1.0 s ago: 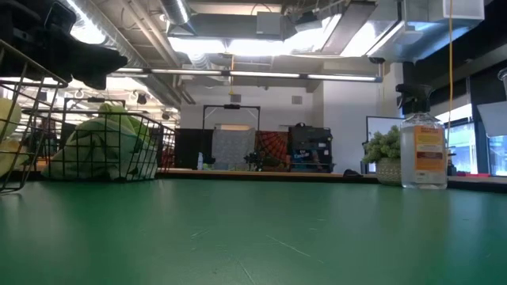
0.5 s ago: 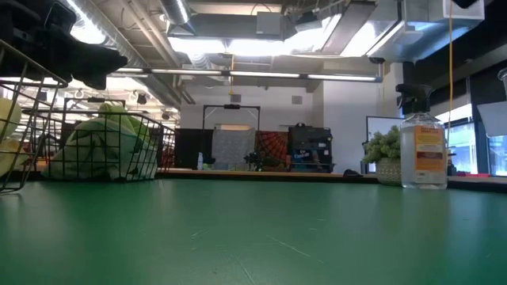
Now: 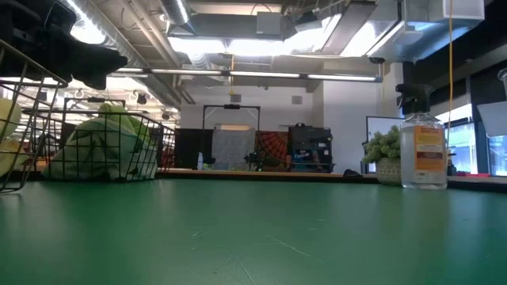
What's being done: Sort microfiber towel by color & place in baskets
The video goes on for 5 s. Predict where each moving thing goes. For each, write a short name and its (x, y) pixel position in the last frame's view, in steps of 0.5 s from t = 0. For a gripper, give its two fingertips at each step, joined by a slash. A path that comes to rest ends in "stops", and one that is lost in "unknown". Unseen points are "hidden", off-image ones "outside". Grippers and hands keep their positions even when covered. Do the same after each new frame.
robot's right gripper: outside outside (417, 12)/(409, 23) (419, 40)/(409, 51) (407, 53)/(398, 63) (400, 63)/(394, 69) (397, 72)/(392, 77) stops

